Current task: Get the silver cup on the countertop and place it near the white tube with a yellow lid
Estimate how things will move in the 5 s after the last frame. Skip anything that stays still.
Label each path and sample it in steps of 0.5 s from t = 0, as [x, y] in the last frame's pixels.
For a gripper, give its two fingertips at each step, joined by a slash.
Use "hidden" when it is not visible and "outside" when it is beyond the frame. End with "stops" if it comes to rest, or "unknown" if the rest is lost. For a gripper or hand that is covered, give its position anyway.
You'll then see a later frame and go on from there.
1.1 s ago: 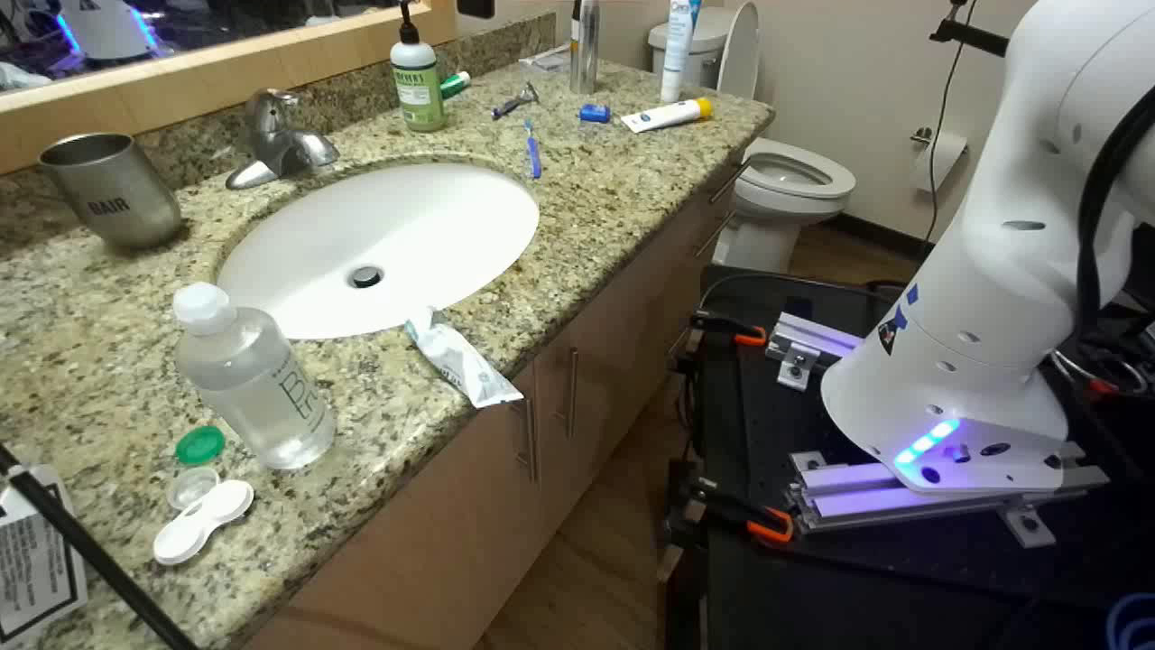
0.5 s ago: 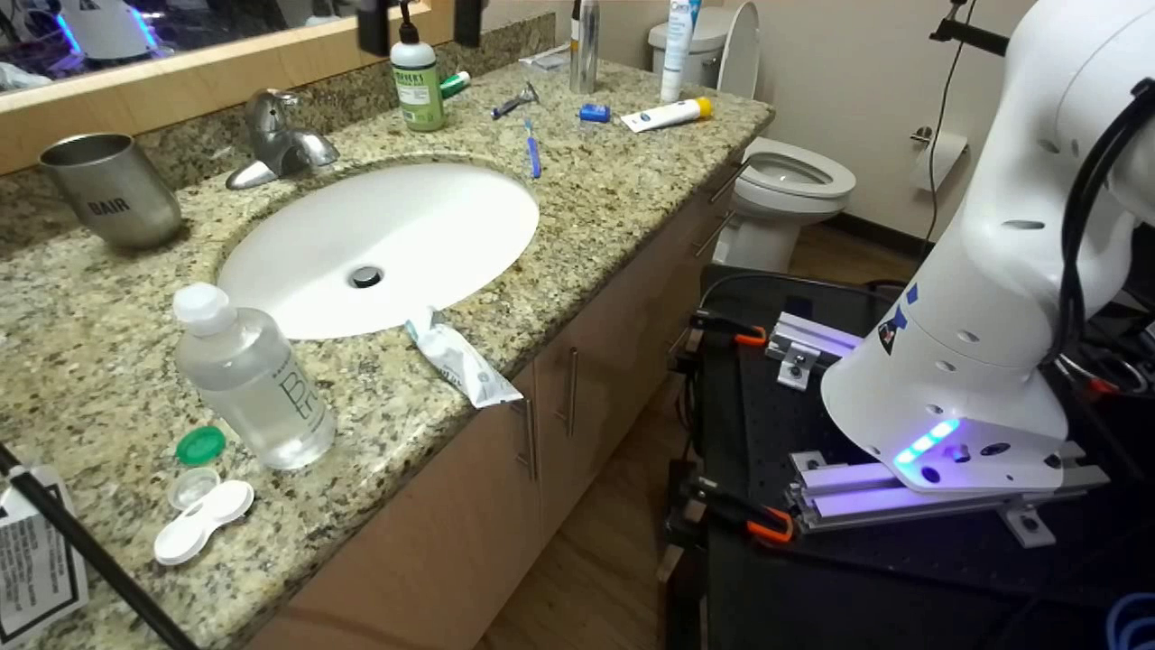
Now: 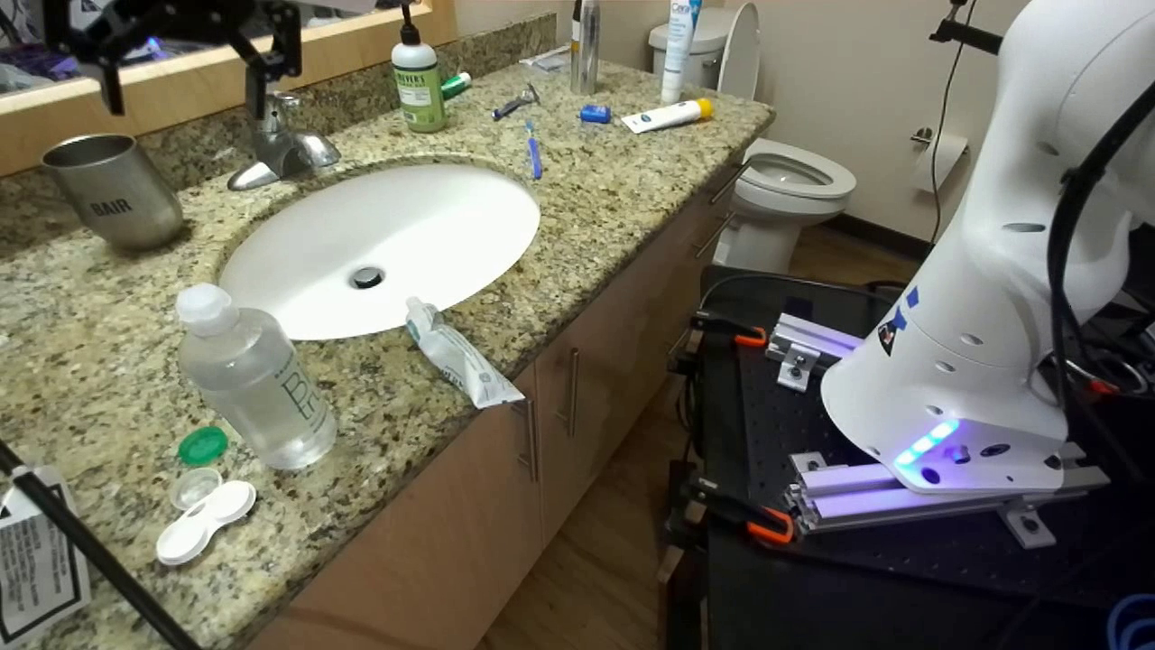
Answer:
silver metal cup: [114, 191] [114, 191] [114, 191] [114, 191] [114, 191] [114, 191] [114, 191] [121, 187] [136, 174] [151, 144] [182, 85]
gripper: [249, 107]/[122, 102] [254, 96]/[131, 81] [211, 78]/[87, 40] [233, 98]/[129, 60] [162, 131]/[58, 89] [200, 157]/[107, 124] [206, 179]/[114, 151] [201, 180]/[139, 161] [185, 174]/[171, 169] [180, 145]/[174, 143] [232, 77]/[226, 75]

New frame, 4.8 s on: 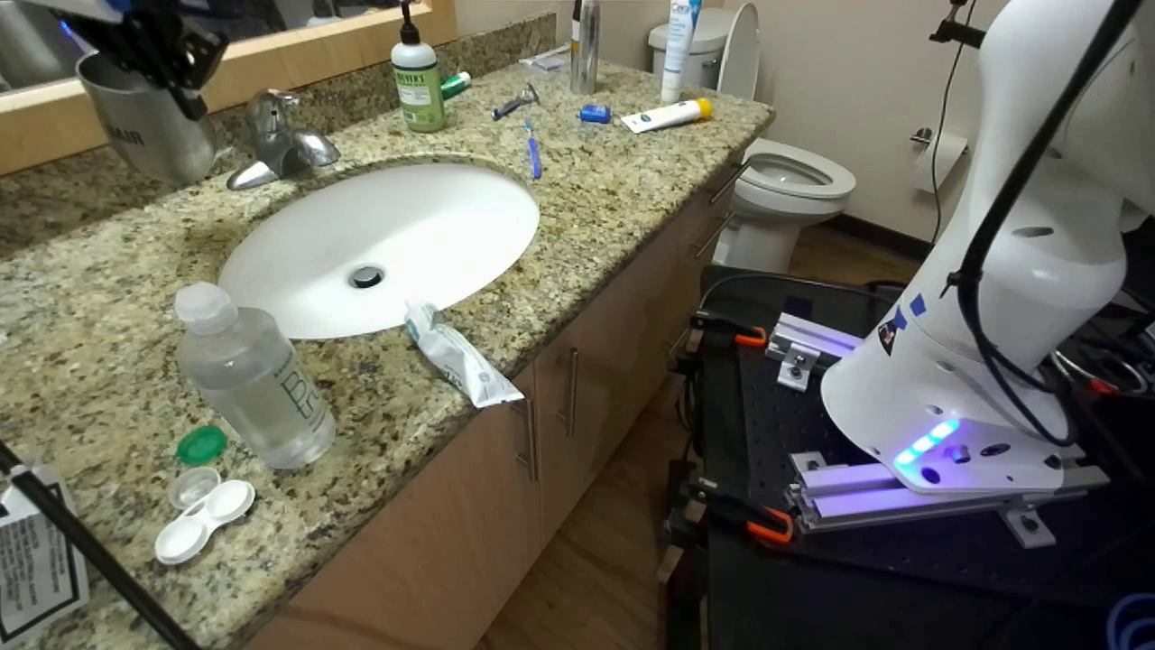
silver metal cup: [150, 119] [229, 33] [290, 8] [434, 0] [596, 27] [631, 68] [619, 103] [631, 108] [628, 103] [614, 105] [614, 106]
gripper: [195, 110]/[188, 108] [274, 19]/[268, 16] outside outside [629, 21]/[627, 20] [652, 62]/[650, 61] [626, 97]/[625, 96] [633, 106]/[632, 105] [630, 102]/[630, 101] [616, 102]/[616, 100] [616, 123]/[615, 115]

